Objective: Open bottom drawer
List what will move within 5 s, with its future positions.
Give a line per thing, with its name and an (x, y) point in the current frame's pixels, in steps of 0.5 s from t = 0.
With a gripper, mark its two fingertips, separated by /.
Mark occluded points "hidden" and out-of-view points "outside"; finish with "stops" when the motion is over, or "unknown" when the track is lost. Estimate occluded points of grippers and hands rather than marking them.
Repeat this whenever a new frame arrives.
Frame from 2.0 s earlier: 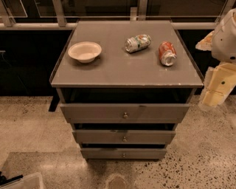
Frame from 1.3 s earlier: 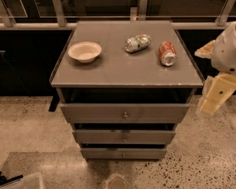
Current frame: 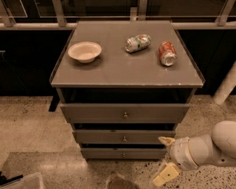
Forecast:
robot gripper: (159, 138)/(153, 184) (159, 149)/(151, 186) (159, 159)/(148, 188) (163, 162)/(144, 188) (167, 165)/(141, 188) (168, 167)/(141, 188) (164, 167)/(137, 185) (156, 170)/(140, 181) (151, 171)/(143, 177) (148, 168)/(145, 171) (147, 160)/(145, 162)

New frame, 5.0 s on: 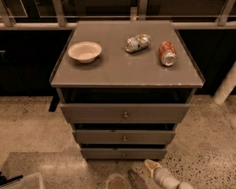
robot gripper: (147, 160)/(145, 162) (153, 153)/(151, 154) (155, 149)/(153, 151) (151, 145)/(149, 146) (149, 143)/(147, 144) (148, 144)/(146, 145) (148, 144)/(146, 145) (148, 145)/(146, 146) (150, 147)/(148, 149) (153, 149)/(151, 150) (152, 146)/(149, 147)

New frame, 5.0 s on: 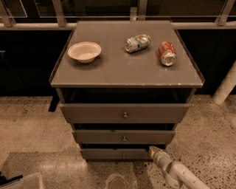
gray bottom drawer: (124, 153) (124, 153) (124, 153) (124, 153) (124, 153) (124, 154) (124, 155) (124, 158) stops
robot gripper: (152, 146)/(149, 147) (152, 144)/(149, 145) (151, 144)/(149, 145) (150, 145)/(147, 146) (149, 145)/(147, 146) (149, 146)/(147, 147) (150, 148)/(148, 149) (151, 153)/(149, 154) (151, 153)/(149, 154) (151, 150)/(149, 152) (150, 151)/(149, 152)

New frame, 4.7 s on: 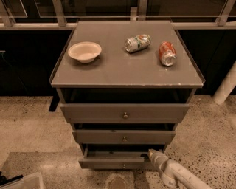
gray bottom drawer: (124, 158) (124, 158) (124, 159) (124, 160) (124, 162) (124, 163) (124, 164) (124, 166) (124, 168) stops
robot gripper: (151, 149)/(149, 151) (150, 151)/(148, 152) (149, 153)/(148, 154) (150, 155)/(148, 156) (153, 159)/(151, 161) (154, 162)/(152, 163) (155, 163)/(152, 164) (155, 165)/(153, 166) (156, 168)/(153, 169) (156, 167)/(154, 169) (159, 164)/(156, 165)

